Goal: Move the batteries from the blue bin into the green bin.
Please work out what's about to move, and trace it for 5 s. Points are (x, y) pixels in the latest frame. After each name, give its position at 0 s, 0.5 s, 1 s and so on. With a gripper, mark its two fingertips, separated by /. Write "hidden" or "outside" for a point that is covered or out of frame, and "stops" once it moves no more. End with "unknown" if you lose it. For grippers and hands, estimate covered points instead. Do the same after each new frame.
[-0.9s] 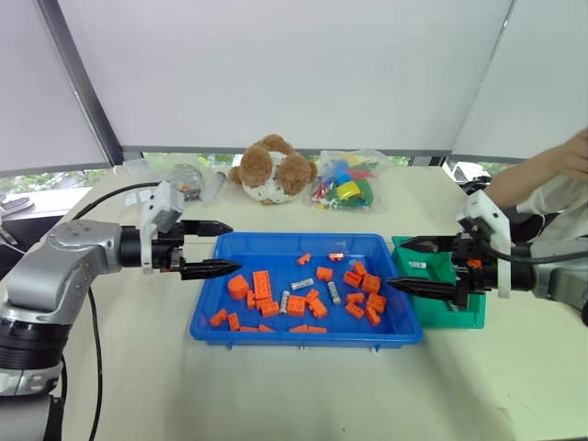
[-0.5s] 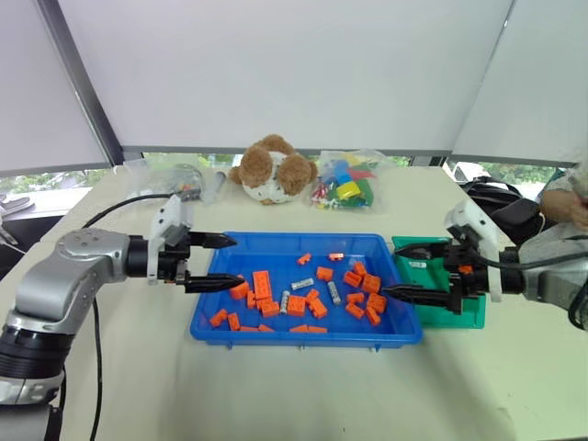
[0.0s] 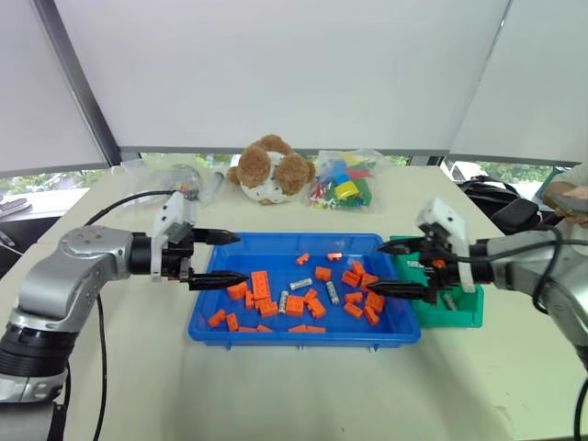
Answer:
silver battery: (283, 301) (285, 301) (283, 300) (278, 300) (295, 269) (398, 245) (437, 284) hidden hidden hidden (446, 299)
silver battery: (301, 284) (302, 283) hidden hidden (298, 280) (300, 280) (300, 280) (303, 279) (319, 263) (337, 243) (355, 223)
small orange brick: (311, 296) (311, 295) (309, 296) hidden (308, 295) (310, 295) (311, 295) (313, 294) (316, 295) (320, 295) (324, 296)
left gripper: (241, 239)/(250, 277) (242, 237)/(252, 276) (243, 239)/(253, 277) (244, 238)/(255, 277) (244, 240)/(256, 278) (247, 241)/(259, 279) (254, 241)/(263, 280) (254, 238)/(263, 277) (252, 237)/(262, 276) stops
right gripper: (376, 249)/(366, 287) (305, 273)/(294, 307) (284, 280)/(277, 314) (281, 288)/(274, 314) (297, 260)/(290, 281) (400, 241)/(390, 255) (440, 242)/(415, 264) (346, 247)/(327, 275) (332, 240)/(319, 263) (343, 230)/(336, 245) (355, 220)/(353, 227)

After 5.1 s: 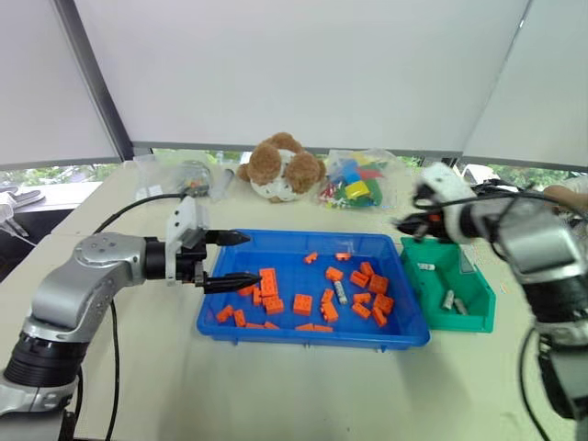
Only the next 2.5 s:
silver battery: (398, 223) (435, 286) (435, 299) (435, 299) hidden hidden
right gripper: (399, 220)/(396, 228) (430, 263)/(421, 275) (388, 246)/(371, 278) (351, 267)/(337, 295) (349, 274)/(340, 292) (348, 280)/(343, 289)

